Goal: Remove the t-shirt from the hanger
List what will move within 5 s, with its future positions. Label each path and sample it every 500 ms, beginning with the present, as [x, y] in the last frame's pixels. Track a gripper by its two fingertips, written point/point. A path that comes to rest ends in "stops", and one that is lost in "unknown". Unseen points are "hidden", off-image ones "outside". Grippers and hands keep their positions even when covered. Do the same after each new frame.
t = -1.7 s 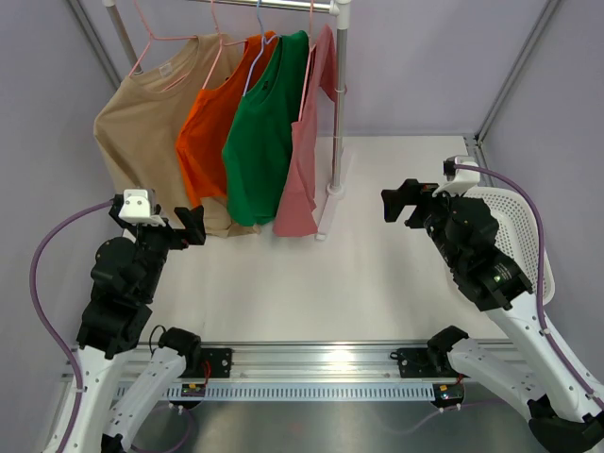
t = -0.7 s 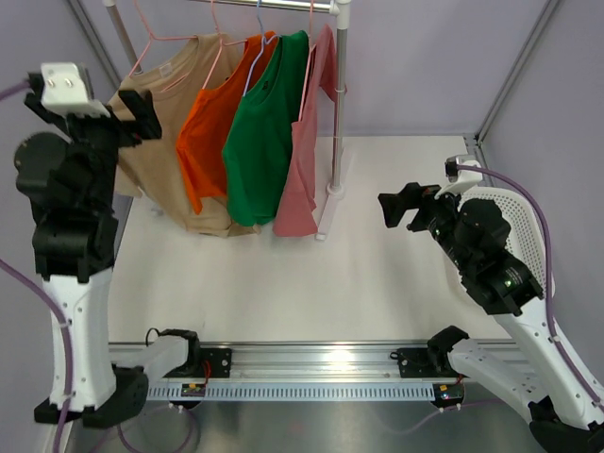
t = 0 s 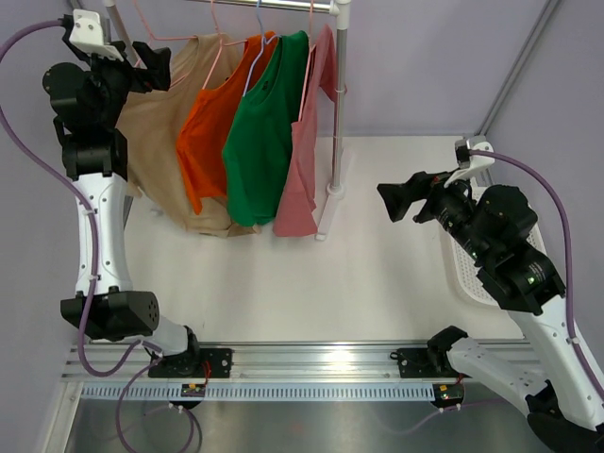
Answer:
beige t-shirt: [177, 137] [177, 137] [177, 137] [177, 137] [177, 137] [178, 136] [179, 136] [180, 134] [177, 125] [172, 125] [173, 161]
pink wire hanger: [164, 59] [164, 59] [164, 59] [164, 59] [164, 59] [162, 58] [162, 58] [161, 56] [153, 45] [143, 46] [138, 91]
robot's left gripper: [125, 41]/[167, 47] [118, 21]/[161, 31] [110, 28]/[150, 35] [127, 41]/[152, 45] [132, 35]/[148, 37] [135, 28]/[156, 33] [132, 22]/[155, 27] [148, 31]/[151, 32] [145, 13]/[146, 13] [121, 7]/[122, 7] [127, 67]/[128, 67]
robot's right gripper: [380, 184]/[414, 176] [372, 191]/[405, 181] [375, 194]/[407, 182] [373, 197]/[405, 185] [368, 200]/[399, 188] [366, 200]/[397, 188] [365, 202]/[396, 190] [365, 202]/[395, 190] [363, 204]/[393, 192] [363, 204]/[392, 192] [356, 201]/[385, 188]

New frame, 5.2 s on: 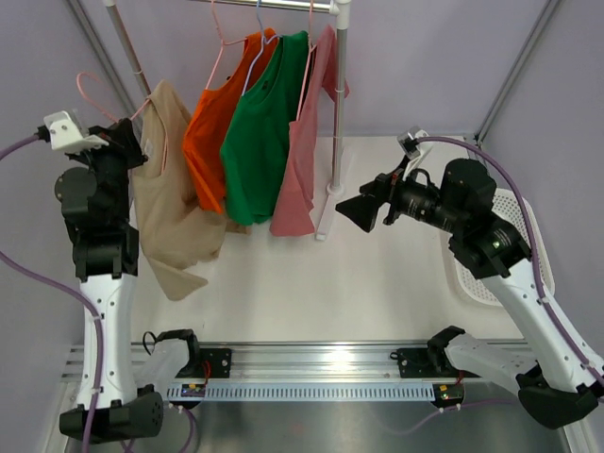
beige t-shirt: [176, 198] [190, 222] [200, 225] [203, 222] [203, 219] [200, 217] [201, 215] [208, 216] [209, 219] [217, 237] [255, 244]
pink wire hanger: [136, 137] [140, 169] [157, 174] [164, 169] [163, 163] [159, 159] [159, 155] [163, 150] [159, 186] [157, 225] [134, 219]
robot's left gripper: [126, 118]/[127, 118] [120, 151]/[121, 150] [132, 160]/[132, 159] [137, 160]/[137, 159] [140, 153]/[141, 153] [138, 148]/[139, 147] [132, 138]/[133, 138] [131, 126]/[132, 125] [139, 148]/[140, 147] [147, 194]/[148, 193] [118, 188]/[120, 188]
robot's right gripper: [337, 205]/[360, 188] [287, 245]/[301, 217] [234, 248]/[249, 217] [216, 248]/[228, 224] [211, 248]/[223, 225] [217, 235]/[217, 235] [244, 241]/[244, 241] [263, 260]/[263, 260] [230, 250]/[230, 250] [225, 243]/[225, 243] [285, 228]/[285, 228]

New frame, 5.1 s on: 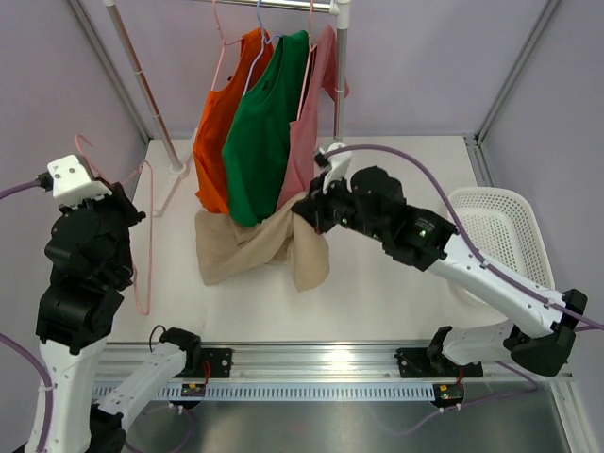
beige t-shirt: [262, 245] [353, 215] [457, 163] [462, 133] [504, 169] [505, 221] [491, 237] [486, 243] stops
pink wire hanger: [130, 217] [145, 165] [161, 127] [148, 93] [154, 73] [154, 56] [153, 46] [162, 45] [163, 54] [152, 57] [156, 57]
robot's left gripper: [118, 183]/[119, 183] [135, 125]/[137, 124] [154, 98]/[155, 97] [139, 63]/[140, 63] [141, 44]/[142, 44] [141, 31]/[142, 31] [139, 22]/[140, 22] [145, 18]/[146, 18] [142, 26]/[155, 25] [110, 22]/[127, 21] [153, 23]/[166, 25]
robot's right gripper: [294, 207]/[294, 207] [390, 119]/[390, 119] [472, 53]/[472, 53] outside outside [586, 123]/[586, 123] [535, 134]/[571, 162] [477, 122]/[516, 142] [476, 120]/[516, 140] [472, 119]/[512, 138] [468, 118]/[508, 136]

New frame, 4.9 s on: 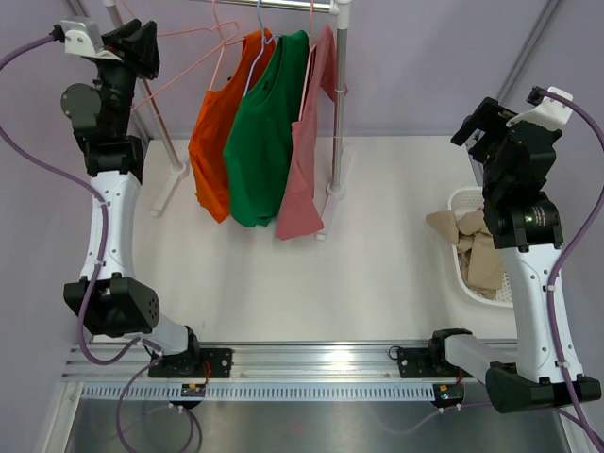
orange t-shirt: [230, 129] [230, 129] [233, 128] [229, 128] [227, 120] [218, 123] [204, 165] [204, 215] [206, 212] [209, 213] [210, 216]
pink wire hanger: [233, 64] [233, 64] [238, 64] [235, 64] [229, 55] [207, 61] [176, 114] [162, 168] [168, 170] [170, 170] [165, 174]
robot's left gripper: [140, 20]/[153, 21] [207, 36]/[219, 41] [228, 51]/[236, 54] [229, 54]/[230, 54] [226, 39]/[226, 39] [201, 45]/[201, 45] [176, 99]/[176, 99] [152, 157]/[152, 157] [148, 166]/[148, 166] [149, 164]/[149, 164] [144, 164]/[144, 164]
robot's right gripper: [469, 118]/[509, 136] [470, 118]/[510, 136] [474, 119]/[514, 137] [473, 119]/[513, 136] [461, 119]/[501, 134] [436, 119]/[475, 129] [371, 138]/[407, 131] [294, 220]/[316, 195] [241, 254]/[257, 224] [211, 266]/[227, 236] [220, 242]/[220, 242]

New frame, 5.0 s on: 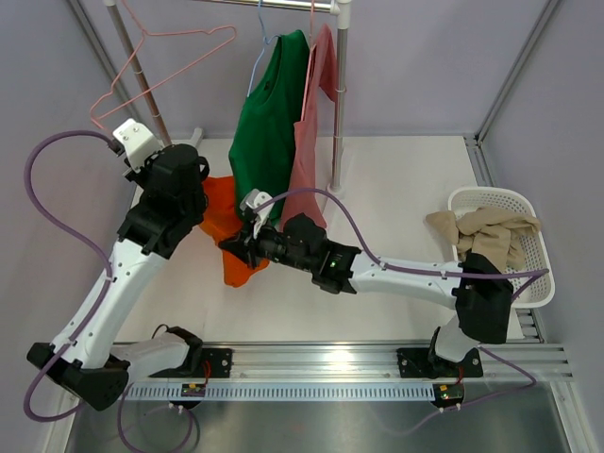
orange t-shirt: [210, 216] [216, 218] [227, 230] [224, 226] [239, 231] [273, 219] [354, 193] [452, 161] [469, 131] [541, 211] [524, 232]
green t-shirt: [268, 135] [270, 136] [273, 137] [274, 138] [275, 137] [276, 141] [289, 147] [293, 152] [284, 159] stops
pink t-shirt: [307, 143] [308, 143] [310, 143] [310, 142] [310, 141] [308, 134] [309, 126] [314, 135] [313, 140] stops
pink wire hanger: [164, 175] [183, 159] [176, 166] [167, 197] [162, 226] [173, 197] [184, 139] [195, 95] [193, 71] [199, 51] [202, 52]
blue wire hanger: [268, 64] [268, 64] [269, 65] [269, 65] [269, 66] [271, 67] stops
robot's left gripper: [145, 164]/[145, 164] [162, 153]/[162, 153] [151, 140]/[151, 140] [164, 178]/[164, 178] [164, 207]/[164, 207] [179, 180]/[179, 180] [183, 128]/[183, 128] [192, 86]/[192, 86] [187, 60]/[187, 60] [193, 24]/[193, 24] [194, 27]/[194, 27]
robot's right gripper: [221, 243]/[221, 243] [254, 268]/[254, 268] [266, 274]/[266, 274] [235, 257]/[235, 257] [244, 228]/[244, 228] [278, 191]/[278, 191] [366, 114]/[366, 114] [455, 51]/[455, 51] [567, 4]/[567, 4] outside [566, 129]/[566, 129]

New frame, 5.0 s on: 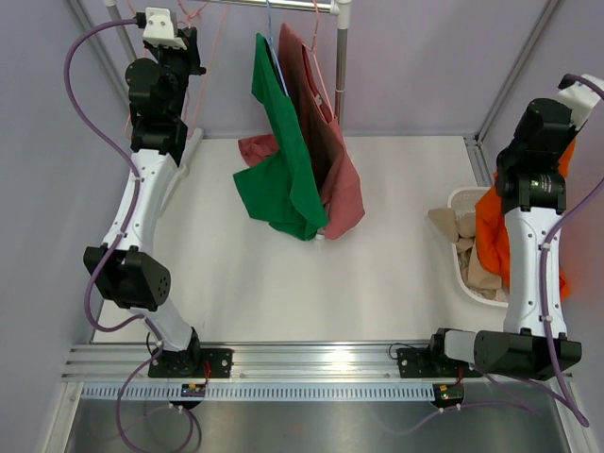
orange t-shirt: [524, 232] [506, 242] stops
green t-shirt: [283, 160] [282, 160] [282, 160] [282, 160] [282, 160] [282, 160] [282, 160] [280, 159] [274, 155] [266, 149] [247, 151]
pink wire hanger: [202, 52] [207, 65] [205, 66] stops
blue wire hanger: [276, 69] [275, 69] [275, 69] [275, 69] [275, 69] [275, 69] [274, 69] [271, 67] [262, 61] [247, 54] [215, 71]
robot's left gripper: [193, 28]/[193, 28] [199, 48]/[199, 48] [180, 50]/[199, 50] [142, 38]/[187, 32] [233, 52]/[278, 50] [261, 57]/[305, 54] [264, 60]/[296, 57] [264, 60]/[276, 58] [262, 55]/[262, 55] [247, 40]/[247, 40] [216, 57]/[216, 57]
robot's right gripper: [562, 136]/[562, 136] [525, 155]/[558, 181] [525, 141]/[560, 167] [527, 126]/[564, 153] [502, 117]/[541, 139] [500, 118]/[539, 141] [499, 120]/[538, 142] [498, 122]/[537, 144] [495, 123]/[534, 144] [489, 124]/[527, 143] [480, 123]/[518, 140]

